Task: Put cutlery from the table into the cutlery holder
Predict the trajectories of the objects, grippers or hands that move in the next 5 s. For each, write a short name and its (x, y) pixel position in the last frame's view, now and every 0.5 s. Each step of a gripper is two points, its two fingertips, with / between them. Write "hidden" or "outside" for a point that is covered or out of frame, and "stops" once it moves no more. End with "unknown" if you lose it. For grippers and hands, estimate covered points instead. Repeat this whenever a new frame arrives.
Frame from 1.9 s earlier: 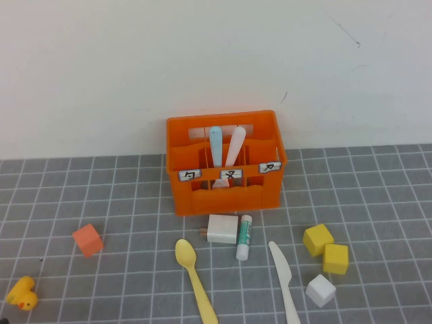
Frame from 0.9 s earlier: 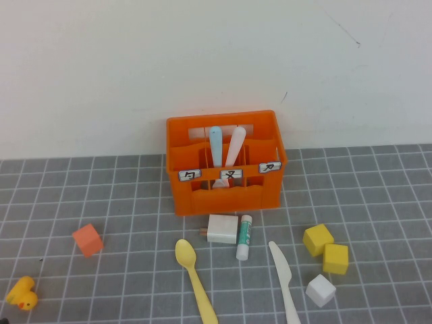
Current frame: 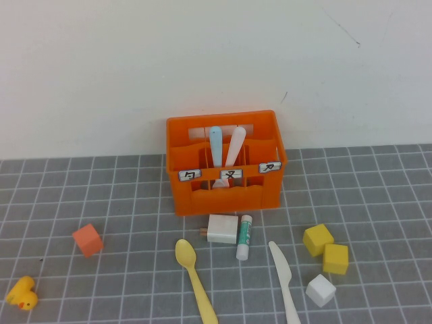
yellow plastic spoon: (196, 280) (196, 280) (196, 280) (196, 280) (196, 280) (196, 280) (196, 280) (192, 274) (173, 245) (155, 215) (157, 94)
robot's left gripper: outside outside outside (31, 316)/(31, 316) (107, 276)/(107, 276) (164, 274)/(164, 274) (185, 268)/(198, 267) (181, 283)/(204, 280) (186, 282)/(193, 281) (153, 225)/(160, 225) (151, 82)/(159, 81)

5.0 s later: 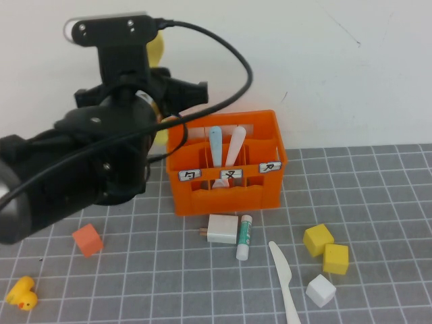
yellow plastic spoon: (157, 84) (173, 103) (180, 109) hidden hidden (193, 155) stops
robot's left gripper: (152, 78)/(160, 77) (167, 101)/(174, 100) (173, 110)/(180, 110) (182, 119)/(188, 119) (167, 111)/(191, 112) (179, 13)/(179, 13) (98, 125)/(99, 125) (8, 289)/(8, 289) outside outside (16, 316)/(16, 316)
robot's right gripper: outside outside outside outside outside outside outside (395, 283)/(395, 283) (303, 285)/(303, 285) (277, 299)/(295, 285) (280, 313)/(300, 297)

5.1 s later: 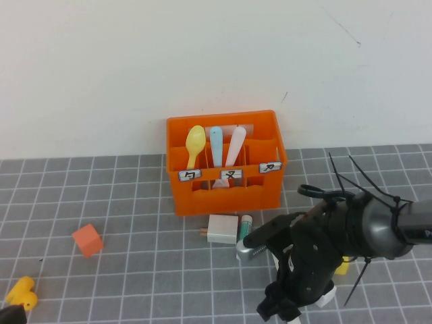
white plastic knife: (285, 286) (283, 290) (282, 279) (256, 211) (242, 138) (246, 89) (252, 78) (260, 108) (251, 148) (248, 157) (248, 157)
robot's left gripper: (16, 316)/(16, 316) (15, 316)/(15, 316) (10, 310)/(10, 310) (6, 306)/(6, 306) (6, 302)/(7, 302) stops
robot's right gripper: (280, 313)/(300, 298) (294, 312)/(299, 305) (293, 308)/(299, 301) (271, 242)/(277, 235) (221, 117)/(229, 110) (215, 77)/(223, 69) (246, 96)/(255, 93) (254, 122)/(263, 120) (248, 118)/(272, 111) outside outside

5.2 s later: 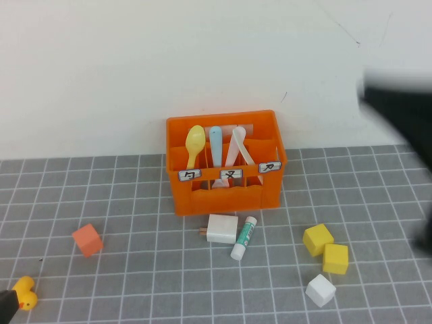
robot's left gripper: (8, 301)/(8, 301) (7, 300)/(8, 300) (7, 299)/(7, 299) (7, 299)/(7, 299) outside outside outside stops
robot's right gripper: (365, 92)/(366, 92) outside outside outside outside outside outside outside outside outside outside

